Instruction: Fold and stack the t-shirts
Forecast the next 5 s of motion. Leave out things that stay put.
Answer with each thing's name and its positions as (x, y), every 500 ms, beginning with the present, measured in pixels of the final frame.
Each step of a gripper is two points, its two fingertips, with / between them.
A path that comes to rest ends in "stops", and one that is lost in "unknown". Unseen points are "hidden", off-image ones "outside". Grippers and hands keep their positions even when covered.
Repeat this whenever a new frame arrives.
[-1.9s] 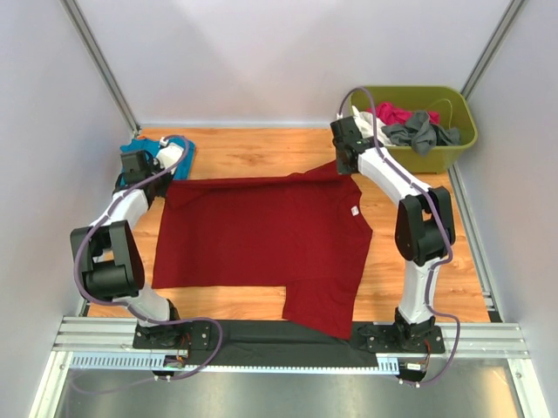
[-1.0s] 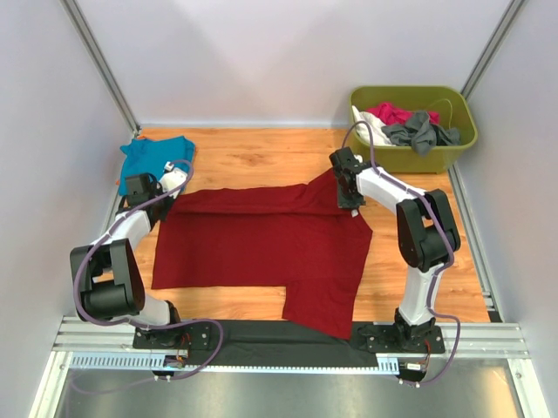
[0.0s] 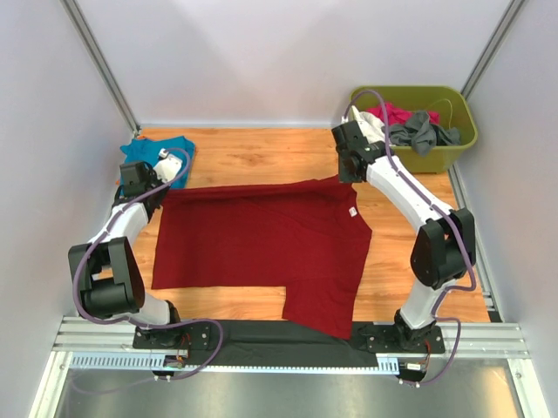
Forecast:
dark red t-shirt: (271, 241) (271, 244) (271, 244) (272, 244) (279, 244) (290, 245) (301, 246) stops
robot's left gripper: (155, 192)/(155, 192) (156, 200)/(162, 203) (132, 181)/(160, 185) (184, 203)/(198, 199) (184, 214)/(202, 209) (174, 218)/(196, 208) (186, 233)/(203, 224) (189, 192)/(203, 181) (191, 203)/(201, 197) (196, 206)/(196, 206) (190, 204)/(201, 199)
robot's right gripper: (352, 180)/(352, 180) (346, 216)/(349, 216) (343, 202)/(369, 206) (349, 214)/(360, 219) (356, 222)/(356, 222) (387, 229)/(387, 229) (387, 187)/(390, 188) (355, 192)/(357, 192) (352, 194)/(355, 195) stops

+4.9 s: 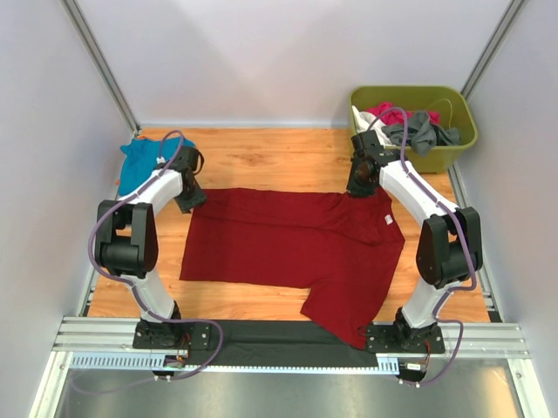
robot's left gripper: (191, 211)/(199, 206) (192, 203)/(203, 198) (197, 203)/(197, 203) (193, 222)/(193, 222) (181, 194)/(199, 186) (196, 193)/(208, 187) (196, 205)/(208, 199) (202, 201)/(203, 200) (196, 198)/(205, 194) stops

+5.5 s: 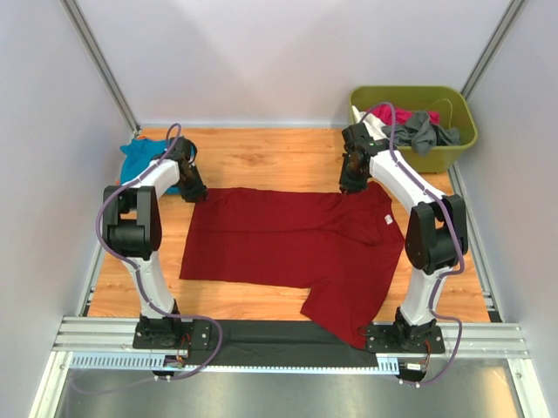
robot's left gripper: (200, 201)/(205, 199) (203, 191)/(203, 191) (186, 186)/(186, 186) (176, 192)/(197, 181) (185, 218)/(196, 212) (184, 213)/(190, 209) (181, 212)/(191, 204) (186, 209)/(186, 209) (176, 199)/(176, 199) (176, 208)/(176, 208) (176, 207)/(176, 207)
robot's right gripper: (344, 192)/(347, 193) (344, 191)/(347, 192) (344, 192)/(347, 193) (343, 192)/(346, 193) (345, 201)/(347, 202) (348, 202)/(351, 203) (349, 206)/(352, 207) (349, 206)/(352, 207) (356, 218)/(364, 220) (359, 229)/(372, 234) (365, 234)/(365, 234)

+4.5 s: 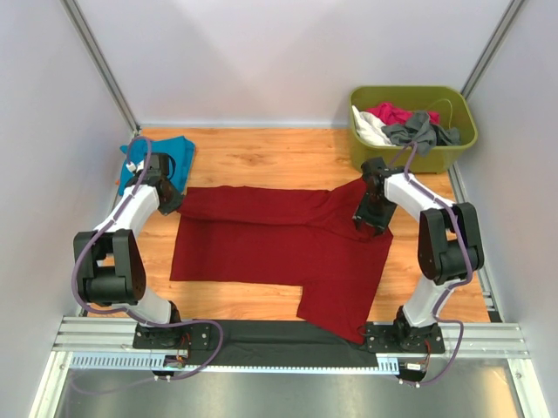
dark red t-shirt: (290, 243) (290, 243) (289, 237) (288, 226) (287, 221) (287, 223) (288, 232) (289, 237) stops
robot's left gripper: (176, 208)/(176, 208) (176, 207)/(176, 207) (174, 179)/(174, 179) (177, 154)/(177, 154) (180, 138)/(180, 138) (184, 148)/(184, 148) (183, 163)/(183, 163) (183, 182)/(183, 182) (183, 201)/(183, 201) (182, 206)/(182, 206) (175, 209)/(188, 204)
robot's right gripper: (359, 229)/(372, 235) (366, 232)/(366, 232) (377, 173)/(377, 173) (377, 142)/(377, 142) (378, 139)/(378, 139) (376, 145)/(376, 145) (378, 162)/(378, 162) (377, 182)/(377, 182) (375, 200)/(375, 200) (372, 212)/(372, 212) (364, 219)/(377, 222)

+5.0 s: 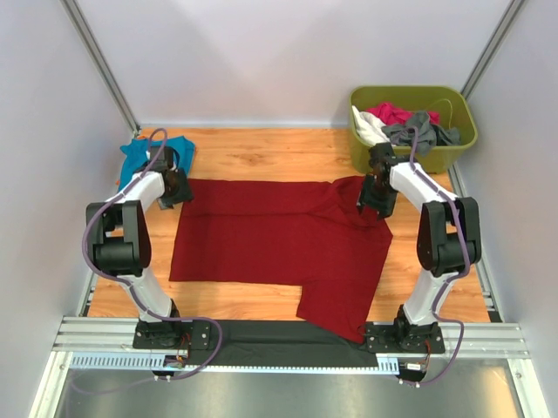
robot's left gripper: (174, 206)/(189, 200) (197, 159)/(217, 152) (225, 175)/(232, 173) (222, 188)/(227, 187) (214, 181)/(229, 176) (229, 181)/(246, 177) (287, 170)/(305, 170) (323, 197)/(342, 200) (334, 200)/(346, 205) (335, 208)/(345, 213) (337, 213)/(337, 213)
robot's right gripper: (362, 213)/(378, 218) (361, 176)/(375, 183) (362, 180)/(369, 183) (363, 180)/(365, 180) (368, 156)/(377, 159) (361, 200)/(372, 204) (365, 209)/(376, 215) (382, 208)/(392, 216) stops

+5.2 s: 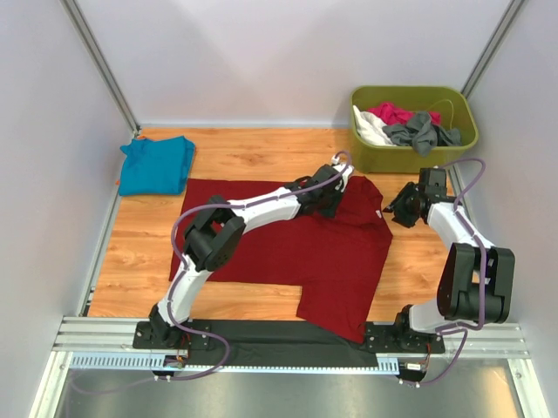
robot's left gripper: (336, 211)/(336, 211) (333, 219)/(333, 219) (326, 226)/(336, 231) (344, 195)/(354, 199) (336, 226)/(338, 227) (334, 239)/(341, 242) (309, 202)/(310, 202) (269, 206)/(269, 206) (252, 198)/(268, 197) (178, 274)/(194, 257) (168, 290)/(178, 275)
robot's right gripper: (385, 210)/(393, 217) (383, 212)/(390, 219) (380, 213)/(387, 220) (380, 213)/(387, 220) (381, 212)/(387, 218) (379, 214)/(384, 220) (365, 214)/(365, 214) (363, 208)/(363, 208) (365, 182)/(381, 193) (369, 232)/(391, 253) (368, 258)/(389, 279)

